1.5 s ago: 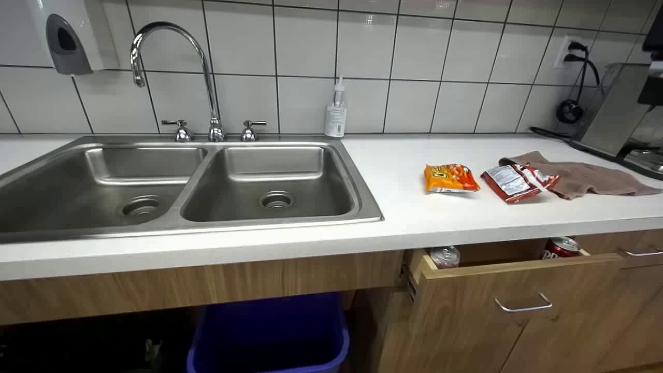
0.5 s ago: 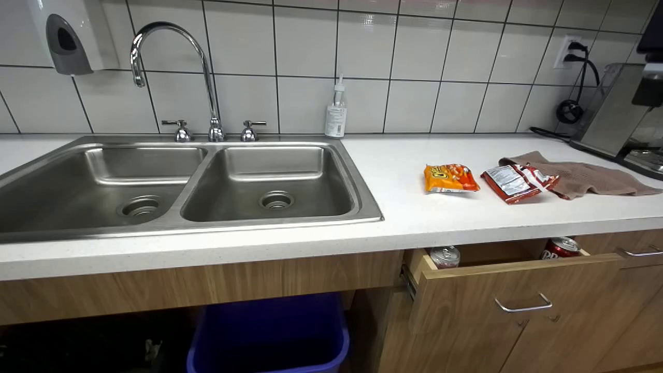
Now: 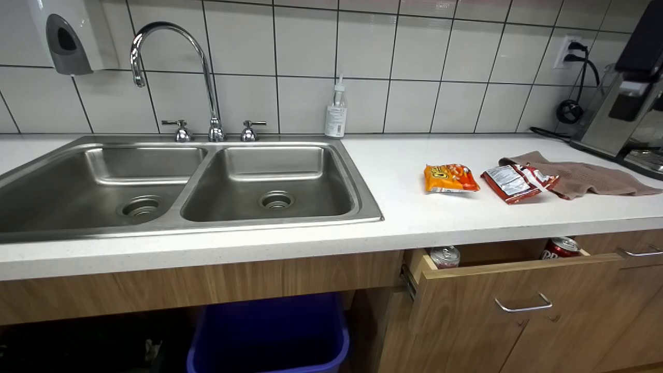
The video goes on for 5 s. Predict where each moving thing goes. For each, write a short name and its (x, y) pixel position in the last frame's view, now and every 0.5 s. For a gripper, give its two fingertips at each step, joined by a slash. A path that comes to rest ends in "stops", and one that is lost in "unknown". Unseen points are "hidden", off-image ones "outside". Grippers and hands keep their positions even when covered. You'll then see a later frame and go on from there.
gripper: (660, 111)/(623, 119) (644, 132)/(605, 141) (637, 159)/(598, 169) (635, 184)/(598, 197) (622, 200)/(587, 217) (606, 221)/(572, 237) (596, 237)/(560, 253) (596, 238)/(560, 254) (589, 239)/(553, 254) (576, 245)/(541, 257) (567, 250)/(533, 262)

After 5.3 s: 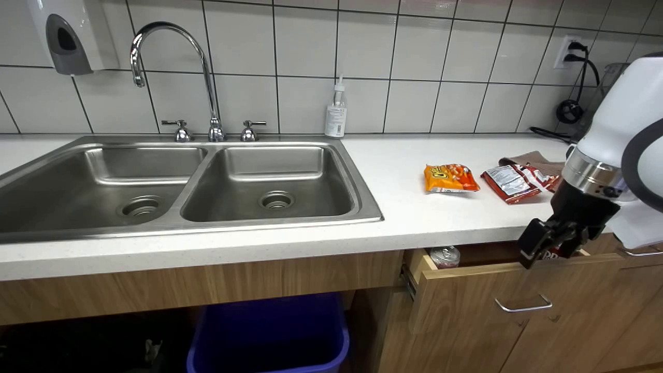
wooden drawer with metal handle: (510, 276) (510, 276) (510, 276) (510, 276) (510, 276) (511, 277) (514, 280) (518, 285) (527, 296) (533, 303) (537, 308)
silver soda can: (442, 262) (442, 262) (442, 262) (442, 262) (442, 262) (443, 263) (446, 267) (452, 273) (463, 288) (472, 300) (478, 308)
red Dr Pepper can: (556, 256) (556, 256) (556, 256) (556, 256) (556, 256) (558, 257) (563, 261) (570, 267) (587, 281) (600, 291) (608, 297)
gripper: (561, 254)/(526, 266) (549, 254)/(514, 263) (543, 255)/(507, 262) (538, 251)/(502, 257) (532, 256)/(497, 262) (531, 257)/(496, 263) (534, 261)/(498, 268) (540, 269)/(503, 277) (553, 287)/(515, 296) (566, 309)/(529, 321) (564, 310)/(527, 323)

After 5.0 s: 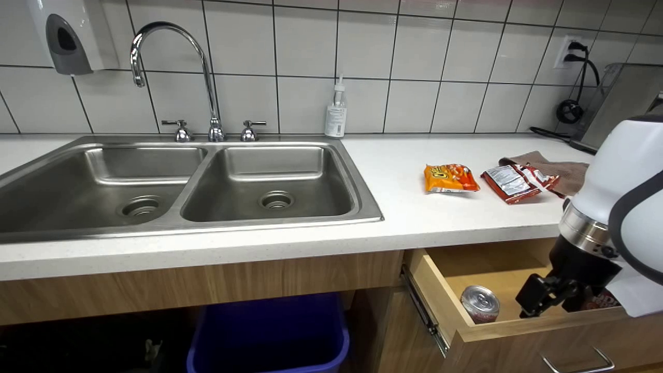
gripper: (564, 310)/(527, 323) (563, 307)/(526, 319) (560, 296)/(523, 308) (561, 282)/(525, 293) (555, 256)/(520, 268) (552, 229)/(519, 243) (547, 210)/(515, 223) (532, 187)/(500, 199) (511, 168)/(481, 178) (492, 147)/(462, 157) (474, 139)/(444, 146)

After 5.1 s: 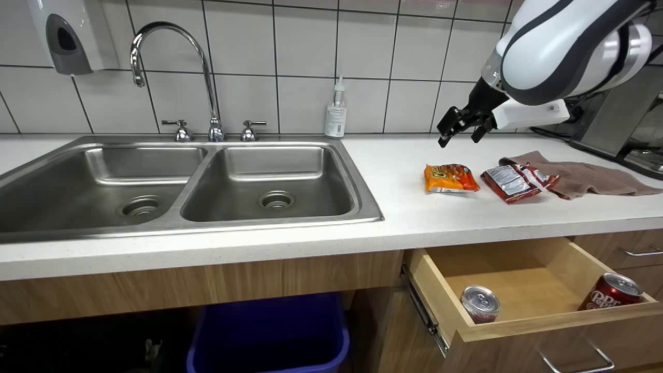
gripper: (473, 139)/(443, 146) (463, 146)/(434, 151) (451, 153)/(424, 158) (448, 162)/(422, 168) (447, 166)/(421, 173) stops

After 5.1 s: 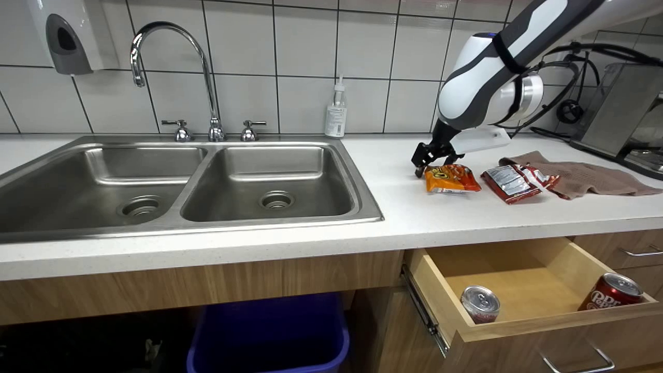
orange Cheetos bag: (452, 178) (452, 178) (452, 178) (452, 179) (452, 179) (452, 179) (452, 179) (452, 179) (452, 180) (454, 183) (460, 189)
gripper: (444, 170)/(420, 176) (444, 170)/(419, 177) (445, 171)/(420, 178) (445, 172)/(420, 178) (446, 172)/(422, 179) (447, 172)/(422, 179) (446, 172)/(422, 179) (443, 171)/(418, 177) (447, 175)/(420, 180) (453, 177)/(425, 183) (460, 181)/(431, 186)

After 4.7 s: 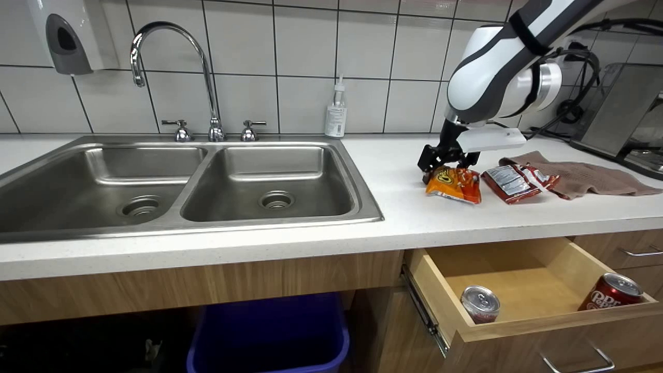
orange Cheetos bag: (455, 184) (463, 191) (471, 197) (479, 204) (492, 212) (500, 241) (496, 293) stops
gripper: (455, 178)/(427, 183) (463, 183)/(434, 189) (470, 191)/(440, 197) (477, 196)/(447, 203) (490, 202)/(459, 209) (503, 209)/(470, 217) (516, 214)/(483, 223) (521, 200)/(487, 208) (523, 181)/(488, 187) (520, 159)/(485, 162) (514, 144)/(480, 146)

